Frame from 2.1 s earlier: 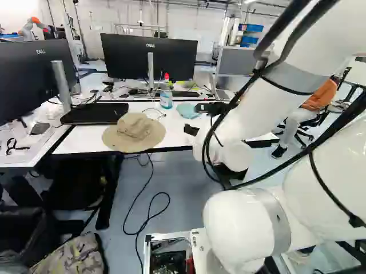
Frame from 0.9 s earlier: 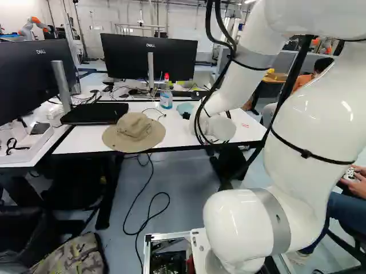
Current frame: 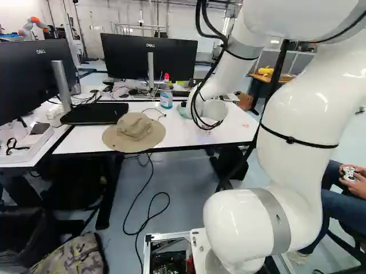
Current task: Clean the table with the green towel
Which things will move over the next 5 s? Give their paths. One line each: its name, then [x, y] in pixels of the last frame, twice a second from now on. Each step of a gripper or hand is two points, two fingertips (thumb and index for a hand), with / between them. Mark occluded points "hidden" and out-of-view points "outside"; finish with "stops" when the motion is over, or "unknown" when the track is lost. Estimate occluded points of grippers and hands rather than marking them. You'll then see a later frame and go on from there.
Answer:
robot's right gripper: [185, 104]/[206, 104] [184, 103]/[204, 103] [183, 102]/[203, 103] [183, 105]/[202, 106] [184, 108]/[202, 109] [184, 109]/[201, 110] [185, 110]/[200, 110] [191, 111]/[193, 111] stops

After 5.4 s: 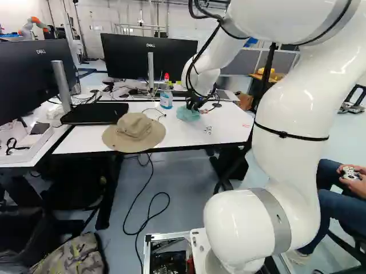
green towel: [188, 113] [188, 119] [189, 124] [192, 126] [193, 127] [193, 128] [193, 128] [193, 129] [194, 129] [199, 129] [205, 128]
human hand on the left: [359, 175]/[340, 179] [359, 175]/[344, 181] [359, 175]/[347, 182] [360, 176]/[348, 183] [359, 176]/[347, 183] [358, 175]/[346, 182] [357, 174]/[345, 181] [357, 174]/[345, 181] [357, 174]/[345, 181] [357, 173]/[343, 181] [357, 173]/[340, 180]
robot's right gripper: [189, 112]/[192, 112] [188, 118]/[192, 118] [190, 122]/[193, 122] [194, 124]/[197, 124] [193, 126]/[197, 126] [193, 127]/[197, 127] [194, 130]/[197, 130] [194, 131]/[197, 131] [194, 131]/[197, 131] [200, 130]/[204, 131] [208, 129]/[211, 129]

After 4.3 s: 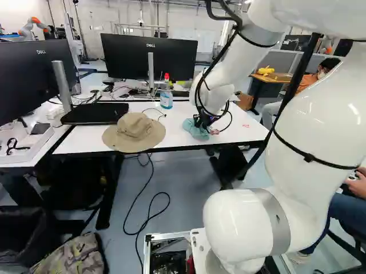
green towel: [196, 129] [203, 128] [207, 129] [204, 131] [203, 129] [203, 126] [207, 127] [204, 129] [200, 130] stops
robot's right gripper: [197, 131]/[200, 131] [205, 130]/[208, 130] [210, 130]/[213, 130] [205, 133]/[208, 134] [202, 130]/[205, 131] [205, 127]/[209, 127] [210, 128]/[213, 129] [205, 132]/[208, 132] [199, 131]/[202, 131] [200, 128]/[203, 128] [201, 127]/[204, 128]

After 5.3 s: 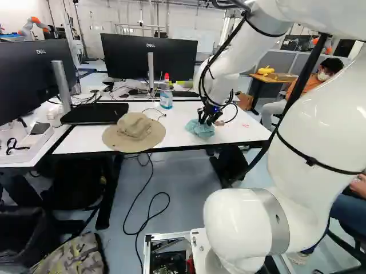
green towel: [200, 129] [201, 132] [202, 133] [208, 128] [216, 123] [224, 120] [231, 117] [237, 118] [239, 120] stops
robot's right gripper: [201, 128]/[205, 128] [202, 131]/[205, 131] [202, 132]/[206, 132] [208, 127]/[212, 127] [216, 121]/[220, 122] [224, 119]/[228, 120] [231, 116]/[234, 117] [237, 116]/[240, 117] [240, 119]/[243, 120] [239, 120]/[243, 120] [238, 124]/[242, 125]

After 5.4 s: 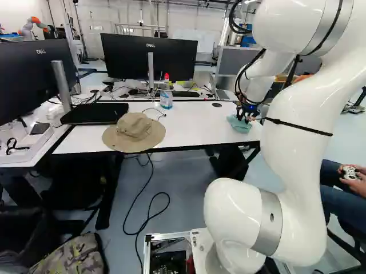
green towel: [240, 124] [241, 123] [242, 123] [244, 126] [238, 123] [243, 122] [243, 124] [242, 126] [239, 124] [235, 123] [230, 122]
robot's right gripper: [238, 124]/[242, 125] [238, 122]/[242, 123] [243, 123]/[247, 124] [242, 126]/[246, 127] [238, 123]/[241, 124] [243, 122]/[246, 123] [245, 125]/[249, 126] [240, 126]/[243, 127] [238, 123]/[241, 124] [237, 121]/[240, 122] [228, 123]/[232, 124]

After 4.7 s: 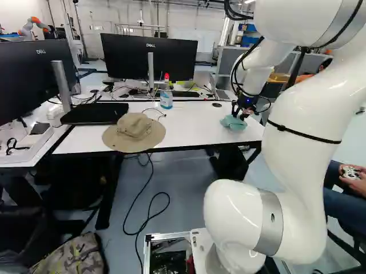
green towel: [233, 123] [227, 121] [222, 119] [219, 115] [215, 112] [211, 108] [205, 105] [202, 106] [200, 107] stops
robot's right gripper: [234, 122]/[237, 123] [226, 122]/[230, 123] [223, 118]/[226, 119] [220, 114]/[223, 115] [217, 110]/[220, 111] [211, 107]/[214, 108] [205, 104]/[208, 105] [199, 102]/[201, 102] [195, 100]/[200, 101] [190, 98]/[206, 101] [189, 98]/[207, 100]

